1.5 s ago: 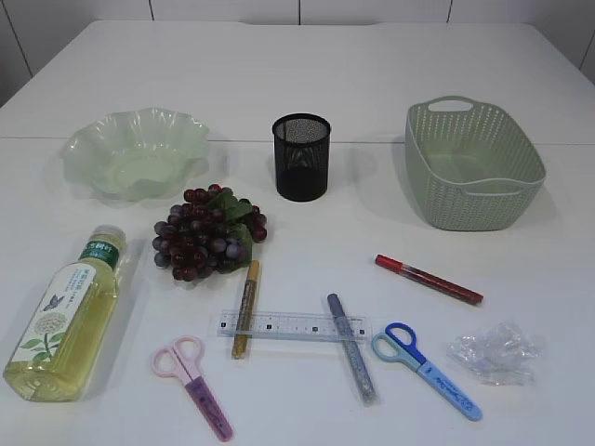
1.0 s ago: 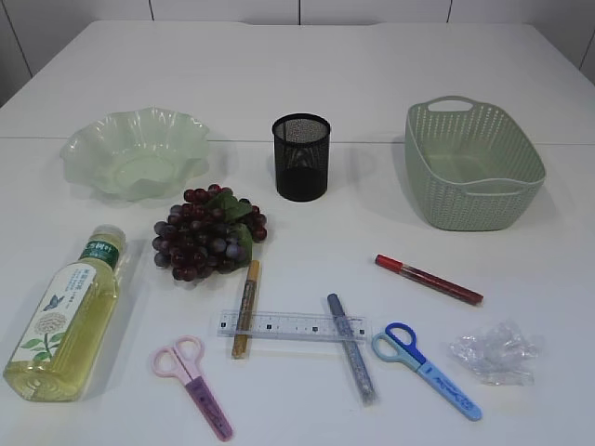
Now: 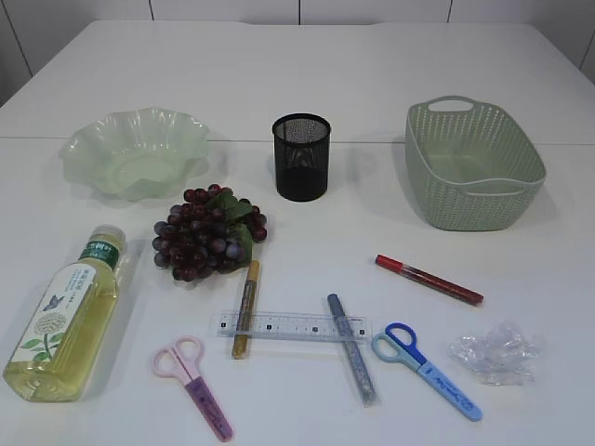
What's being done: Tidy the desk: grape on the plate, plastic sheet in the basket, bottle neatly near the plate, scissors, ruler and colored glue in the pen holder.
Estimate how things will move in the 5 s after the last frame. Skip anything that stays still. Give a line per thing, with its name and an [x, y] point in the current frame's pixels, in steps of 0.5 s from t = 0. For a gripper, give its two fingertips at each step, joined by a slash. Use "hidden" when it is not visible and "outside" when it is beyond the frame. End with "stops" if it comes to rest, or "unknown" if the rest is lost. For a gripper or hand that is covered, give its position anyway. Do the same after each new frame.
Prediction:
bunch of dark purple grapes: [207, 232] [207, 232] [207, 232] [207, 232] [207, 232] [207, 232] [207, 232] [207, 232] [207, 233] [203, 244] [204, 243]
robot's left gripper: outside outside outside [30, 133]/[88, 131] [141, 159]/[190, 158] [169, 189]/[213, 188] [179, 196]/[221, 194] [192, 199]/[233, 191] [174, 212]/[216, 205] [173, 237]/[214, 231] [189, 229]/[201, 227]
robot's right gripper: outside outside outside [583, 299]/outside [530, 293]/outside [507, 296]/[571, 295] [501, 296]/[565, 296] stops

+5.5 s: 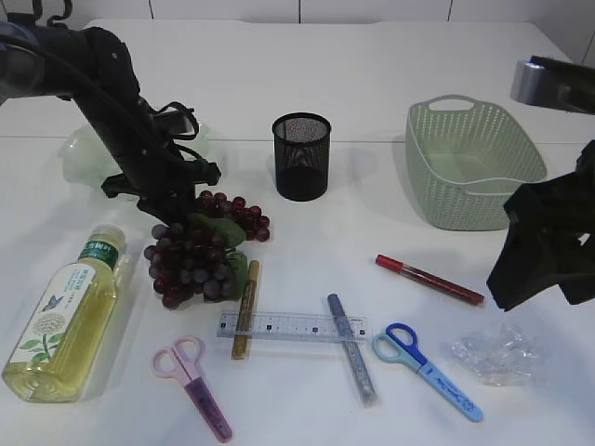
bunch of dark purple grapes: [201, 252] [195, 240] [189, 219] [183, 194] [178, 151] [165, 99] [118, 66] [123, 94] [138, 137] [131, 147] [128, 146]
robot's left gripper: [194, 230]/[201, 229] [189, 209]/[195, 209] [187, 181]/[193, 180] [179, 152]/[185, 151] [171, 96]/[177, 95] [160, 49]/[166, 47] [101, 6]/[107, 4] [117, 55]/[123, 54] [131, 101]/[138, 99] [127, 117]/[149, 113] [115, 111]/[147, 107]
robot's right gripper: [502, 298]/[563, 294] [502, 298]/[563, 294] [502, 298]/[563, 294] [502, 298]/[563, 294] [506, 298]/[567, 293] [507, 298]/[568, 293] [507, 298]/[568, 293] [507, 298]/[567, 293] [507, 298]/[567, 293] [507, 298]/[567, 293] [514, 296]/[577, 292]

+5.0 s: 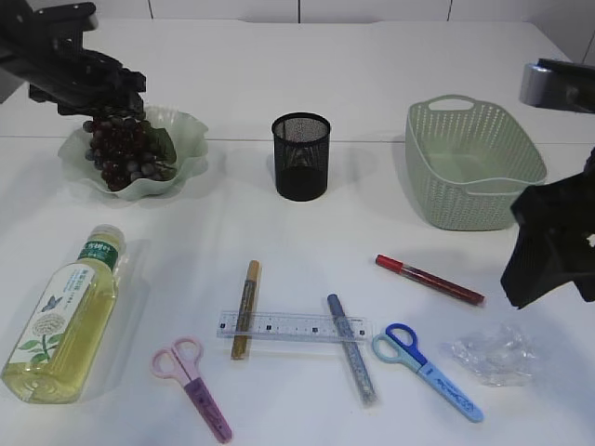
crumpled clear plastic sheet: [496, 355] [496, 355] [496, 355] [496, 355] [496, 355] [496, 354] [496, 350] [511, 338] [493, 212] [488, 119] [492, 93]
robot's left gripper: [115, 111]/[147, 107] [85, 112]/[120, 109] [57, 65]/[98, 61] [57, 46]/[100, 41] stops
robot's right gripper: [514, 296]/[577, 292] [523, 292]/[589, 291] [555, 321]/outside [504, 341]/[565, 334] [475, 352]/[530, 343] [470, 361]/[520, 349] [479, 357]/[502, 352] [505, 362]/[512, 360] [480, 211]/[486, 210] [484, 65]/[490, 64] [496, 88]/[501, 87]

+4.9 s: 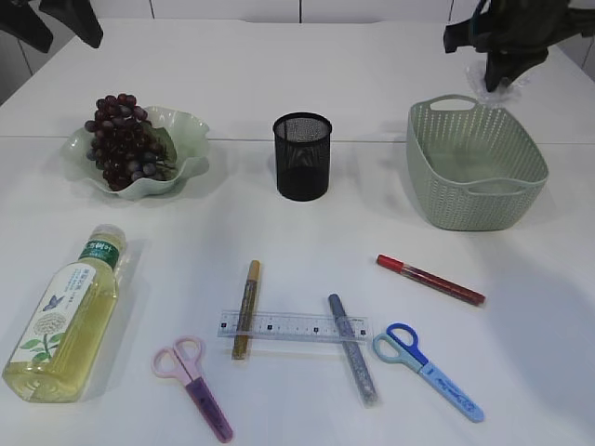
crumpled clear plastic sheet: [496, 84] [483, 123] [465, 169] [476, 176] stops
robot's left gripper: [55, 44]/[97, 39] [56, 43]/[96, 39] [57, 43]/[95, 39] [57, 43]/[95, 39] [57, 43]/[95, 39] [57, 44]/[95, 38] [25, 4]/outside outside/[47, 84] outside/[41, 190] [37, 253]/[93, 254] [44, 267]/[99, 269]
robot's right gripper: [497, 80]/[502, 79] [478, 119]/[483, 119] [457, 123]/[495, 122] [480, 131]/[481, 131] [481, 132]/[482, 132] [448, 141]/[495, 142] [435, 130]/[478, 133] [462, 80]/[511, 86] [550, 127]/outside [579, 140]/outside [580, 141]/outside

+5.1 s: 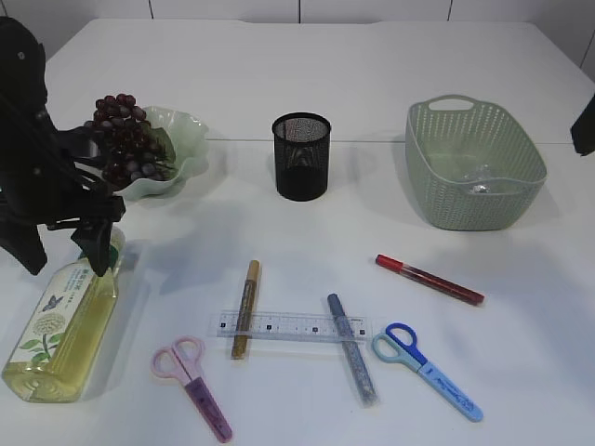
bottle of yellow tea: [69, 318] [70, 318] [71, 318] [71, 316] [71, 314] [53, 287] [23, 221] [19, 173] [33, 141] [50, 123] [66, 155]
robot's left gripper: [47, 269]/[103, 270] [56, 278]/[111, 278] [63, 298]/[116, 298] [68, 300]/[114, 300] [71, 298]/[110, 298] [51, 264]/[91, 266] [9, 225]/[53, 225] outside/[31, 154] [8, 121]/[48, 123] [16, 103]/[53, 101] [49, 154]/[84, 153]
robot's right gripper: [581, 141]/outside [584, 141]/outside [585, 141]/outside [586, 142]/outside [586, 142]/outside [586, 142]/outside [587, 143]/outside [589, 143]/outside outside outside outside

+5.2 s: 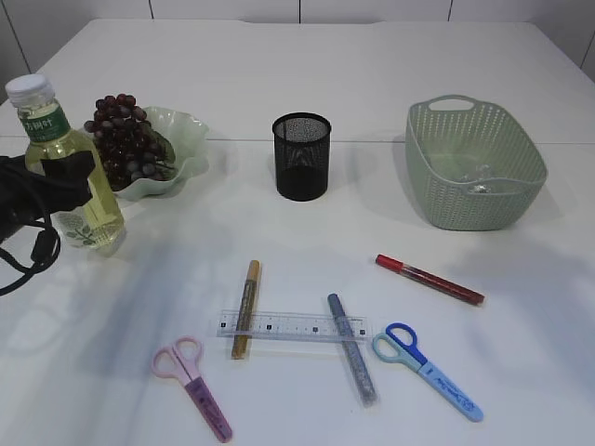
bottle of yellow tea: [72, 168] [74, 173] [76, 178] [78, 182] stops
robot's left gripper: [60, 160]/[94, 160] [60, 165]/[94, 163] [65, 173]/[98, 171] [67, 177]/[100, 176] [58, 166]/[107, 164] [40, 119]/[88, 117] outside/[43, 78] outside outside outside outside
robot's right gripper: outside outside outside outside outside outside outside outside [520, 213]/[575, 202] [452, 298]/[492, 286] [440, 356]/[477, 340]

